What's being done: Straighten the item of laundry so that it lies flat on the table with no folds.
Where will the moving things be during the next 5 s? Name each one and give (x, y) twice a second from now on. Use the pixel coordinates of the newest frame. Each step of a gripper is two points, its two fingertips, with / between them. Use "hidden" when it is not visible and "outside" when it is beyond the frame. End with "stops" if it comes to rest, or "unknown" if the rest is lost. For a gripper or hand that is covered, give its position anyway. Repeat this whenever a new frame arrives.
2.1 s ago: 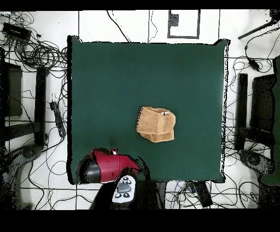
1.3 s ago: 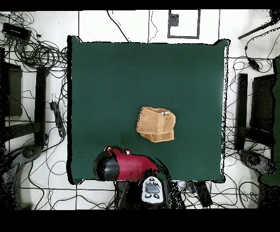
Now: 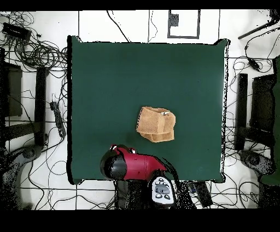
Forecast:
gripper: (122, 148)/(131, 150) (125, 148)/(133, 150) (126, 147)/(134, 148) (128, 144)/(137, 146) (134, 141)/(142, 143) (136, 140)/(144, 142) (139, 138)/(147, 140) (143, 134)/(151, 137) (143, 131)/(152, 134) (144, 129)/(153, 131) (145, 126)/(154, 129)

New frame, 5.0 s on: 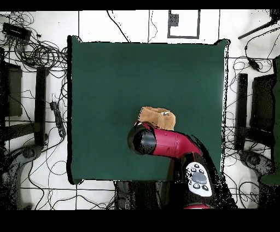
gripper: (145, 126)/(154, 129) (146, 126)/(154, 129) (149, 127)/(158, 130) (150, 129)/(158, 132) (150, 128)/(158, 131) (154, 129)/(154, 129) (154, 129)/(154, 129) (151, 129)/(151, 129) (145, 127)/(146, 127) stops

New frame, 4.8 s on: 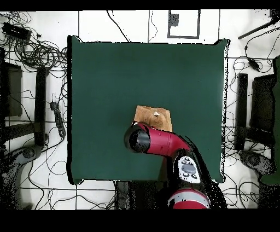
orange towel: (153, 124) (153, 123) (152, 123) (151, 123) (151, 123) (150, 122) (148, 121) (147, 121) stops
gripper: (145, 127)/(146, 127) (144, 126)/(144, 126) (142, 125)/(142, 125) (141, 124)/(141, 124) (141, 123)/(141, 123) (138, 121)/(138, 121) (129, 118)/(130, 118) (128, 117)/(128, 117) (126, 117)/(126, 118) stops

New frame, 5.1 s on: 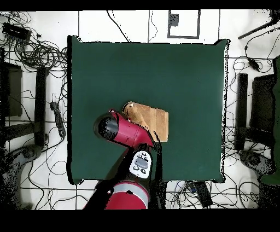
orange towel: (145, 121) (146, 121) (146, 120) (146, 120) (145, 120) (143, 120) (142, 119) (137, 118) (134, 117) stops
gripper: (124, 117)/(124, 117) (125, 116)/(125, 116) (122, 112)/(129, 117) (122, 112)/(128, 117) (119, 113)/(126, 118) (117, 113)/(124, 118) (116, 112)/(123, 118) (114, 112)/(121, 118) (112, 111)/(119, 118) (111, 112)/(119, 118) (117, 111)/(124, 118)

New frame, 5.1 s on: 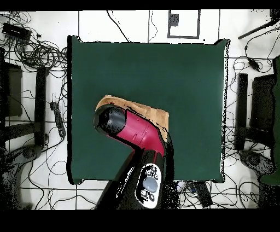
gripper: (119, 111)/(125, 118) (125, 113)/(132, 119) (133, 117)/(140, 122) (136, 117)/(144, 121) (132, 116)/(141, 119) (131, 117)/(140, 118) (132, 117)/(141, 117) (133, 115)/(142, 115) (133, 114)/(141, 113) (130, 115)/(139, 112) (131, 113)/(140, 110)

